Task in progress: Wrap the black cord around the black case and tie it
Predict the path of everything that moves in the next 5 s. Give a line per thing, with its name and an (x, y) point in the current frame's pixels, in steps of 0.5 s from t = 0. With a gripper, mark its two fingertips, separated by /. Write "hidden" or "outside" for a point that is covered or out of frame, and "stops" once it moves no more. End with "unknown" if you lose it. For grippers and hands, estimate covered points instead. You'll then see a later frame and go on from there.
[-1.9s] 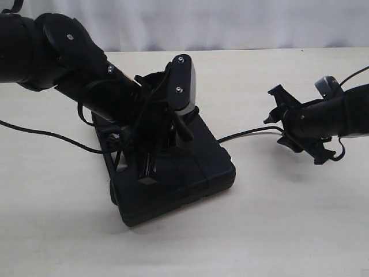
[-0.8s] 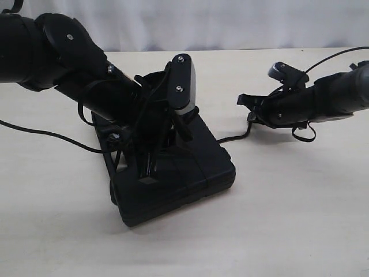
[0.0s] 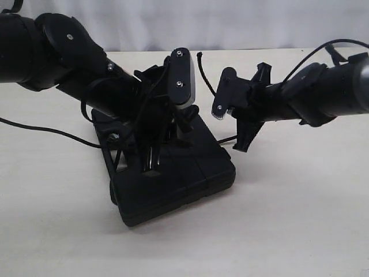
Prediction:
robot's left gripper: (190, 130)/(191, 145) (186, 103)/(189, 117) (183, 95)/(186, 109) (160, 102)/(164, 126) (164, 105)/(168, 128) (163, 101)/(168, 124) (163, 103)/(171, 123) (163, 103)/(171, 123) (164, 108)/(172, 128) (164, 110)/(172, 130) (173, 109)/(180, 130)
robot's right gripper: (231, 113)/(231, 111) (237, 95)/(238, 93) (236, 92)/(237, 90) (246, 100)/(246, 98) (262, 117)/(262, 115) (253, 127)/(253, 124) (247, 118)/(247, 115) (258, 119)/(258, 117) (248, 113)/(249, 111) (247, 117)/(247, 114) (248, 112)/(248, 110)

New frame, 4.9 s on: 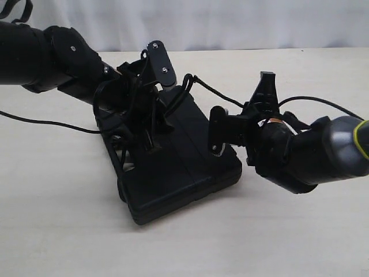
robot's left gripper: (167, 111)/(174, 131) (173, 98)/(181, 120) (171, 87)/(180, 108) (172, 105)/(179, 125) (175, 118)/(176, 119) (174, 102)/(174, 103) (177, 100)/(178, 101) (170, 93)/(171, 94) (179, 95)/(180, 96) (167, 83)/(167, 85) (163, 77)/(164, 79)
robot's right gripper: (249, 109)/(249, 107) (257, 119)/(258, 117) (252, 122)/(252, 119) (249, 121)/(249, 118) (245, 120)/(245, 117) (245, 110)/(245, 107) (244, 114)/(245, 112) (241, 118)/(241, 115) (236, 115)/(236, 112) (236, 113)/(236, 111) (243, 116)/(244, 114)

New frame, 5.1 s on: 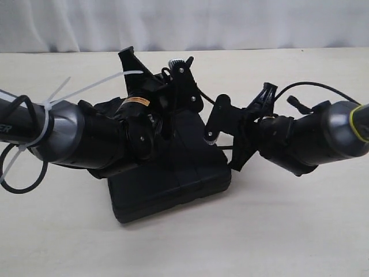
black cord: (176, 111) (179, 120) (180, 122) (180, 128) (180, 130) (179, 130) (177, 128) (176, 119) (175, 117) (174, 115) (172, 111)
robot's left gripper: (163, 77)/(164, 78) (176, 81)/(177, 82) (156, 73)/(156, 74) (158, 95)/(158, 96) (163, 97)/(163, 98) (167, 103)/(166, 104) (174, 99)/(168, 117) (171, 80)/(169, 107) (163, 95)/(171, 122) (158, 76)/(172, 102) (167, 80)/(192, 88)
robot's right gripper: (237, 124)/(238, 122) (227, 134)/(228, 132) (229, 143)/(229, 141) (232, 139)/(232, 136) (231, 138)/(231, 136) (228, 136)/(228, 134) (219, 131)/(220, 129) (211, 127)/(211, 125) (207, 121)/(207, 119) stops

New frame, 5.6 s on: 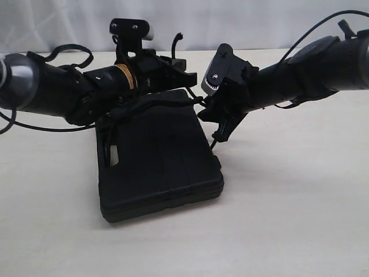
black case: (156, 154) (140, 151) (129, 151) (129, 151) (130, 150) (130, 149) (131, 149) stops
black cord: (170, 106) (158, 109) (151, 110) (151, 110) (151, 111) (150, 111) (152, 115) (152, 119) (153, 121) (156, 121) (167, 122)
robot's left gripper: (187, 68)/(188, 68) (180, 19)/(181, 20) outside outside outside outside outside outside outside outside/(181, 5) (146, 11)/(177, 26)
robot's right gripper: (200, 117)/(205, 105) (200, 71)/(221, 52) (193, 70)/(215, 55) (174, 94)/(191, 82) (176, 122)/(188, 115) (176, 115)/(192, 101) (180, 112)/(186, 109) (178, 120)/(183, 116) (175, 94)/(192, 84) (181, 101)/(183, 100) (208, 99)/(210, 99)

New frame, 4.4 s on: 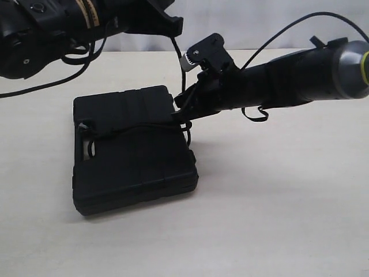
black cord: (154, 121) (164, 121) (176, 123) (182, 123) stops
robot's left gripper: outside (149, 7)/(180, 22) (140, 22)/(170, 37) (136, 29)/(166, 44) (132, 29)/(159, 42) outside outside outside outside outside outside
robot's right gripper: (177, 102)/(179, 101) (200, 95)/(202, 96) (218, 110)/(223, 114) (194, 96)/(212, 114) (216, 134)/(237, 137) (252, 75)/(254, 75) (306, 24)/(309, 24) outside outside stops

